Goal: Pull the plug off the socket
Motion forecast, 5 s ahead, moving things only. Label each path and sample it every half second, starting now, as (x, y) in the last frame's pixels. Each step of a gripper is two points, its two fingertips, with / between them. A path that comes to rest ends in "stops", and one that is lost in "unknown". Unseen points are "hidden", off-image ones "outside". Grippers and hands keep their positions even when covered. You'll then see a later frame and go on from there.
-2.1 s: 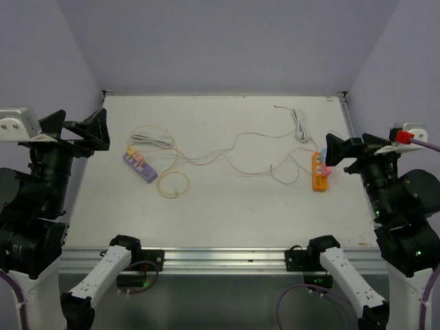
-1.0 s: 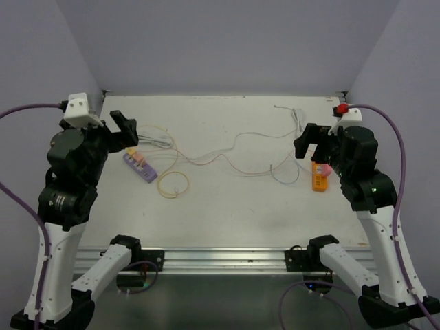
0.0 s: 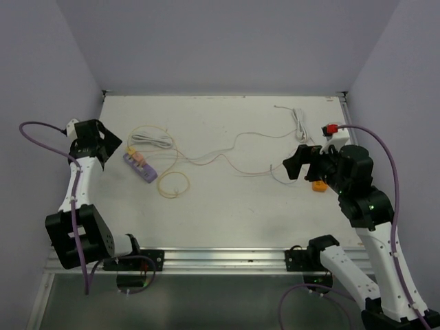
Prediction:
purple power strip: (140, 168) (140, 168) (147, 170) (176, 175) (217, 181) (225, 183) (229, 185) stops
pink charger plug: (138, 157) (138, 157) (146, 160) (176, 166) (218, 173) (226, 176) (230, 177) stops
yellow charger plug: (131, 151) (131, 151) (139, 153) (166, 161) (205, 170) (213, 173) (218, 175) (218, 175) (218, 175) hidden hidden
robot's left gripper: (100, 161)/(115, 143) (113, 164)/(120, 151) (126, 162)/(130, 152) (160, 170)/(164, 161) (195, 177)/(200, 168) (194, 183)/(208, 174) (203, 159)/(219, 162) (210, 162)/(222, 164) (211, 164)/(221, 165) (214, 169)/(222, 170) (216, 169)/(224, 169)
robot's right gripper: (284, 161)/(309, 158) (282, 164)/(306, 159) (283, 164)/(307, 159) (278, 167)/(301, 161) (267, 174)/(287, 168) (260, 185)/(281, 180) (257, 186)/(280, 184) (247, 190)/(271, 189) (243, 185)/(262, 185) (237, 184)/(249, 184) (237, 185)/(243, 185)

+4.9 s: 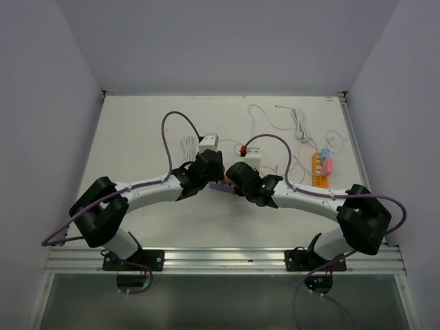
robot's left gripper: (216, 169)/(224, 169) (217, 169)/(224, 169) (218, 169)/(224, 168) (221, 169)/(228, 168) (220, 173)/(232, 171) (222, 172)/(232, 170) (222, 170)/(234, 168) (195, 188)/(215, 184) (199, 192)/(216, 190) (206, 187)/(223, 184) (217, 183)/(225, 180)

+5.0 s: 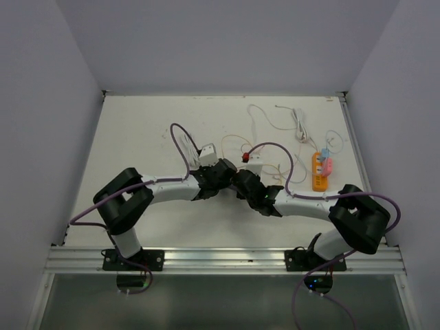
purple power strip: (236, 183) (238, 181) (239, 181) (239, 181) (239, 181) (239, 181) (239, 181) (239, 180) (239, 180) (241, 180) (246, 181)
robot's left gripper: (218, 182)/(226, 179) (223, 179)/(230, 177) (226, 179)/(232, 177) (224, 179)/(232, 176) (223, 179)/(232, 177) (223, 179)/(232, 177) (223, 179)/(232, 177) (222, 179)/(231, 177) (222, 179)/(232, 177) (225, 178)/(234, 176) (229, 178)/(237, 176)
robot's right gripper: (239, 185)/(240, 185) (242, 183)/(243, 183) (246, 176)/(246, 176) (252, 179)/(255, 180) (247, 186)/(254, 183) (242, 188)/(246, 185) (243, 185)/(248, 180) (241, 181)/(243, 180) (243, 183)/(245, 181) (244, 183)/(246, 181) (247, 183)/(250, 181)

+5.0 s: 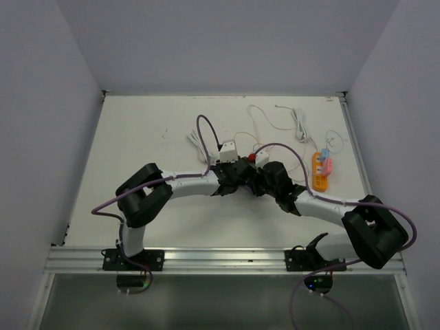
pink charger plug: hidden hidden hidden (252, 175) (251, 175) (248, 174) (245, 173) (243, 173) (239, 173) stops
robot's left gripper: (229, 178)/(238, 176) (231, 178)/(240, 176) (235, 180)/(243, 178) (235, 180)/(244, 179) (232, 179)/(241, 176) (228, 178)/(238, 176) (223, 175)/(234, 175) (221, 175)/(232, 175) (218, 174)/(229, 174) stops
robot's right gripper: (247, 183)/(250, 181) (250, 182)/(252, 181) (254, 185)/(257, 184) (260, 186)/(263, 184) (268, 171)/(271, 170) (284, 184)/(287, 184) (277, 184)/(287, 185) (266, 185)/(289, 183) (262, 179)/(283, 173) (244, 178)/(258, 170) (237, 176)/(248, 169)

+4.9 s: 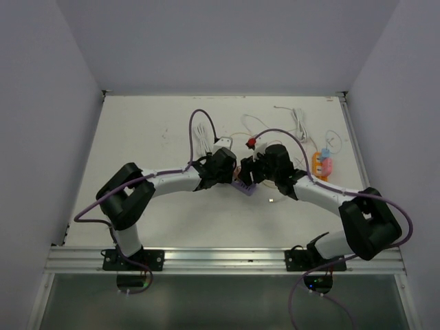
purple power strip: (238, 180) (238, 180) (238, 180) (237, 180) (233, 177) (225, 177) (223, 178) stops
pink charger plug: (238, 173) (238, 173) (240, 165) (246, 162) (264, 167) (278, 208) (277, 213) stops
robot's left gripper: (216, 173)/(228, 175) (217, 173)/(228, 175) (217, 173)/(228, 175) (217, 172)/(228, 174) (212, 171)/(222, 172) (204, 171)/(215, 172) (202, 173)/(213, 173) stops
robot's right gripper: (238, 176)/(249, 169) (235, 174)/(240, 170) (234, 167)/(239, 163) (242, 166)/(247, 162) (265, 163)/(272, 160) (274, 207)/(281, 206) (269, 208)/(285, 207) (266, 183)/(291, 179) (233, 183)/(252, 172) (226, 189)/(237, 180) (225, 188)/(233, 180)

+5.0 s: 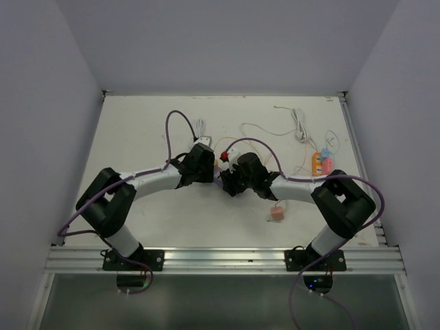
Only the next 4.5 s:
purple power strip: (221, 179) (221, 179) (221, 179) (221, 179) (220, 178) (218, 176) (215, 175) (213, 174) (213, 175) (214, 177)
yellow charger plug: (212, 163) (212, 163) (211, 163) (210, 162) hidden hidden hidden (203, 142) (210, 137) hidden
robot's left gripper: (201, 175)/(212, 176) (192, 165)/(208, 166) (193, 153)/(214, 158) (199, 156)/(215, 163) (203, 161)/(214, 166) (202, 160)/(211, 164) (204, 152)/(213, 155) (201, 146)/(210, 149) (207, 141)/(216, 143) (212, 156)/(220, 159)
robot's right gripper: (224, 188)/(233, 180) (223, 187)/(231, 180) (223, 186)/(230, 179) (222, 186)/(230, 178) (222, 185)/(229, 178) (219, 183)/(226, 176) (217, 182)/(225, 175) (217, 182)/(225, 175) (219, 186)/(226, 178) (219, 188)/(226, 180)

